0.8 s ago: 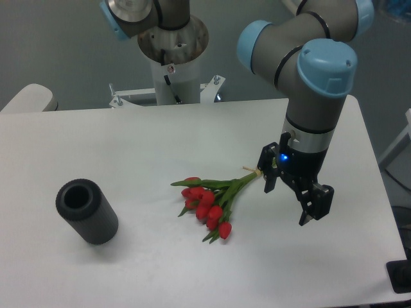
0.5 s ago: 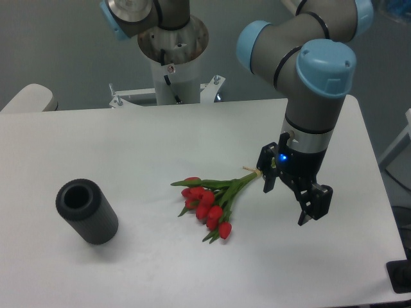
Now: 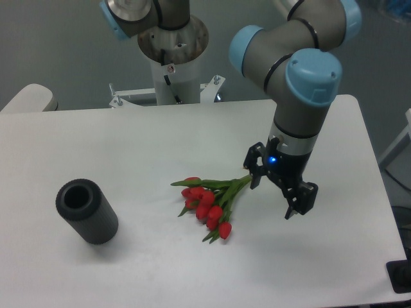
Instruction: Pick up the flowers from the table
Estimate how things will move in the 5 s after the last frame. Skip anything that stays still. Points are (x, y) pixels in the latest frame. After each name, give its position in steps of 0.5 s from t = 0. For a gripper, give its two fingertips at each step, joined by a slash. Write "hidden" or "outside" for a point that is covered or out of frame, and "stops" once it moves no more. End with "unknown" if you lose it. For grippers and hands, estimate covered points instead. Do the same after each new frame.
bouquet of red tulips: (221, 196) (221, 196) (221, 196) (221, 196) (221, 196) (221, 196) (221, 196) (221, 197) (216, 211) (195, 227) (169, 234)
gripper: (288, 216)/(257, 188) (270, 208)/(238, 186) (263, 195)/(235, 175) (258, 184)/(231, 164) (248, 189)/(223, 169) (244, 193)/(220, 173) (241, 195)/(218, 176) (235, 192)/(227, 186) (241, 199)/(233, 193) (223, 224)/(214, 216) (198, 233)/(186, 225)

